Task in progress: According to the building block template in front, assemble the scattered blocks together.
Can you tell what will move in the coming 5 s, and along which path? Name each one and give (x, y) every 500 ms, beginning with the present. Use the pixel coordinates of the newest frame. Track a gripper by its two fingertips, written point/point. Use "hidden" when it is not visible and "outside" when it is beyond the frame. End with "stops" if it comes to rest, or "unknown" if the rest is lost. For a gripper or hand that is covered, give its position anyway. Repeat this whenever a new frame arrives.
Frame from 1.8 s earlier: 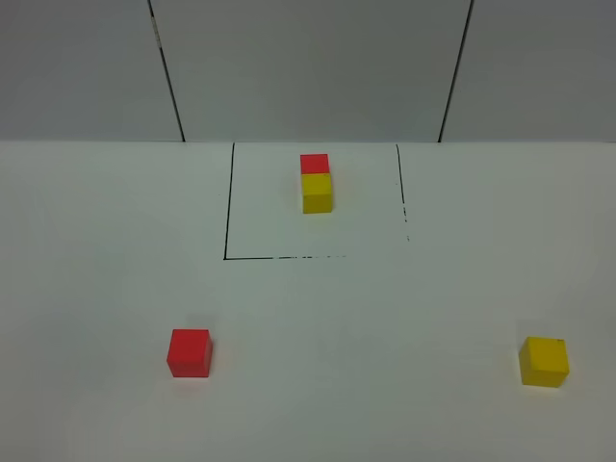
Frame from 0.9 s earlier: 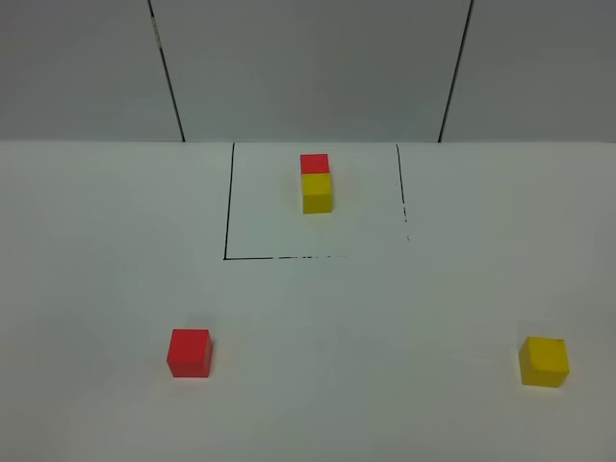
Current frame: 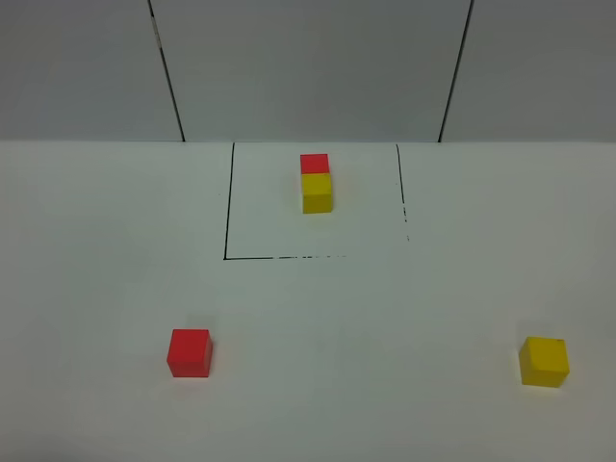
left gripper: outside outside (35, 297)/(100, 300) (94, 333)/(182, 336) (132, 341)/(222, 345) (131, 344)/(217, 347) (138, 351)/(220, 353) (147, 366)/(224, 368) (154, 379)/(226, 381) (165, 378)/(221, 378) (169, 372)/(210, 376)

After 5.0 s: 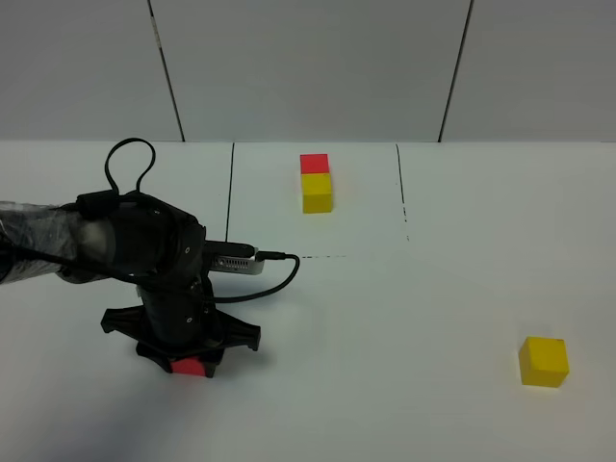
red cube: (191, 352) (228, 295) (269, 258) (317, 261) (345, 287) (346, 304) (342, 309) (340, 312) stops
left gripper: (169, 372)/(210, 376) (216, 306)/(240, 323) (263, 264)/(272, 293) (309, 269)/(312, 304) (339, 293)/(342, 328) (342, 310)/(343, 343) (337, 310)/(336, 347) (335, 300)/(331, 349) (339, 282)/(335, 339) (357, 239)/(363, 290) (279, 168)/(266, 211)

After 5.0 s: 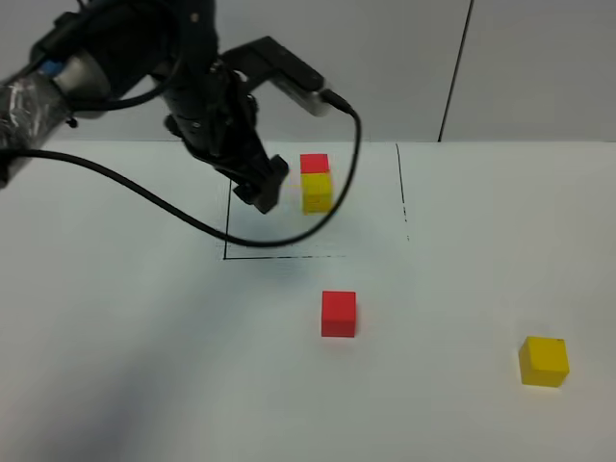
left gripper: (279, 168)/(266, 211) (127, 218)/(129, 269) (12, 255)/(25, 314) outside outside outside outside outside outside outside outside

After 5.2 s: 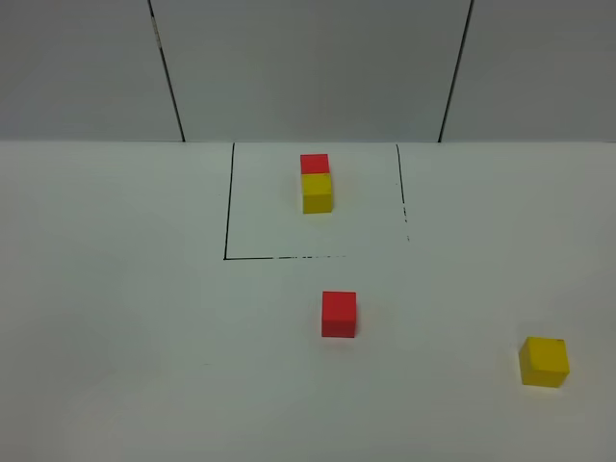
right gripper: outside outside outside outside (507, 361)/(612, 366) (483, 364)/(582, 364) (485, 371)/(580, 371) (486, 376)/(579, 377) (492, 379)/(576, 380) (506, 379)/(568, 381) (516, 379)/(564, 374)

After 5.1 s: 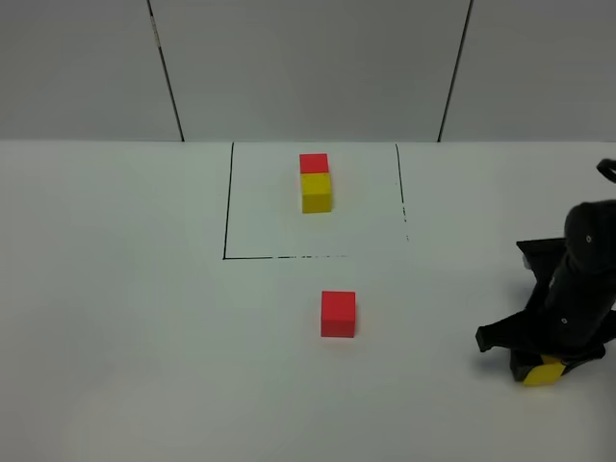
yellow cube: (540, 361) (495, 285) (425, 294) (398, 318) (389, 315) (384, 315) (380, 315) (374, 316) (369, 317) stops
right gripper: (518, 379)/(563, 373) (487, 325)/(503, 290) (431, 332)/(433, 296) (409, 351)/(407, 316) (401, 351)/(399, 317) (396, 352)/(395, 318) (393, 354)/(392, 319) (388, 356)/(386, 321) (383, 359)/(381, 323) (383, 358)/(381, 323) (372, 354)/(375, 302)

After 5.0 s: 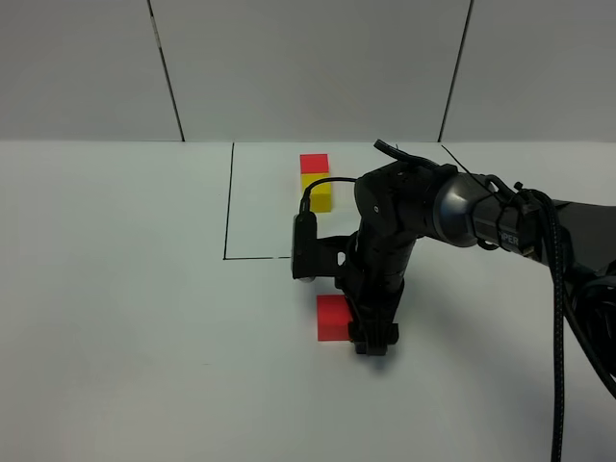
right gripper: (374, 354)/(375, 302) (349, 346)/(367, 294) (336, 292)/(367, 252) (434, 195)/(419, 169) (460, 215)/(442, 179) (487, 235)/(466, 189) (484, 260)/(469, 214) (426, 300)/(428, 253) (378, 333)/(388, 276) (370, 342)/(379, 285) (359, 360)/(366, 300)

